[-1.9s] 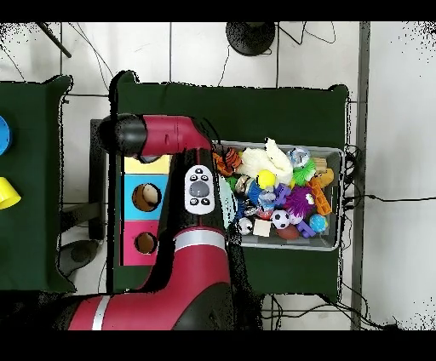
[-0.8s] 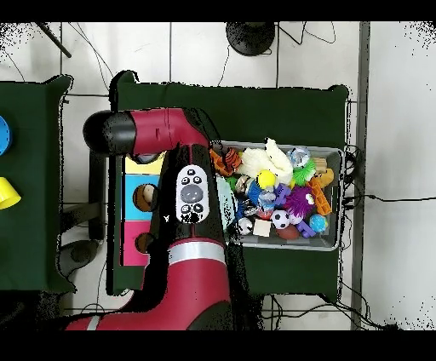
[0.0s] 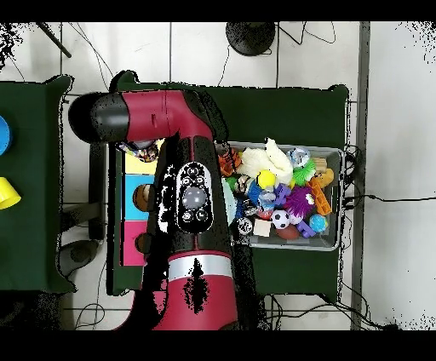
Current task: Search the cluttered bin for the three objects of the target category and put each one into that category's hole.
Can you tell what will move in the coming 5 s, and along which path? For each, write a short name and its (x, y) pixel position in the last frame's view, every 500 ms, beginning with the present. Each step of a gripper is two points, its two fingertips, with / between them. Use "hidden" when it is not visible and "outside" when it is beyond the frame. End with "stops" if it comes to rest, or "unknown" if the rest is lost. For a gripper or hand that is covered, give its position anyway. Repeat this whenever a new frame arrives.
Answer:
gripper: (149, 127)/(149, 127) (138, 119)/(138, 119) (137, 120)/(137, 120) (139, 124)/(139, 124) (143, 133)/(143, 133) (144, 135)/(144, 135) (145, 136)/(145, 136) (149, 141)/(149, 141) (151, 145)/(151, 145) stops

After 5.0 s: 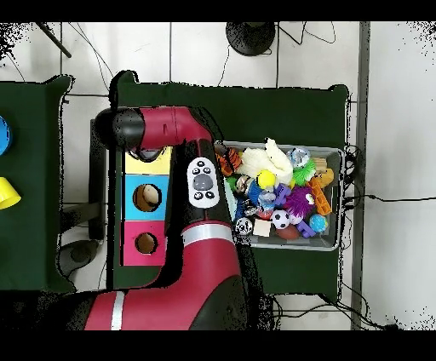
gripper: (150, 144)/(150, 144) (150, 144)/(150, 144) (148, 152)/(148, 152) (144, 147)/(144, 147) (164, 117)/(164, 117) (215, 104)/(215, 104) (245, 117)/(245, 117) (235, 139)/(235, 139) (214, 159)/(220, 153) (207, 174)/(217, 163) (201, 188)/(209, 177)

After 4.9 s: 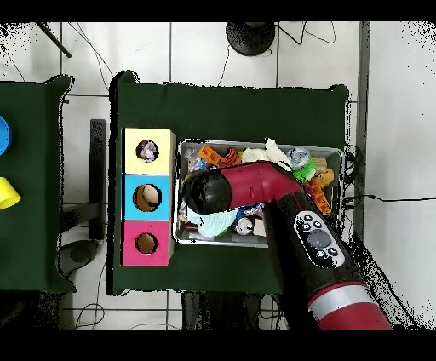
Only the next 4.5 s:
mint green cloth: (212, 206) (211, 207) (211, 208) (212, 207) (218, 200) (230, 185) (239, 165) (228, 130) (210, 125) (202, 136)
multicoloured patterned cloth: (195, 200) (195, 201) (195, 203) (196, 201) (212, 184) (230, 164) (241, 141) (222, 108) (199, 106) (184, 135)
gripper: (201, 186)/(210, 176) (195, 198)/(203, 188) (200, 201)/(202, 197) (201, 194)/(201, 194) (221, 180)/(221, 180) (247, 166)/(247, 166) (252, 147)/(252, 147) (232, 113)/(232, 113) (209, 109)/(209, 109) (191, 137)/(191, 137)

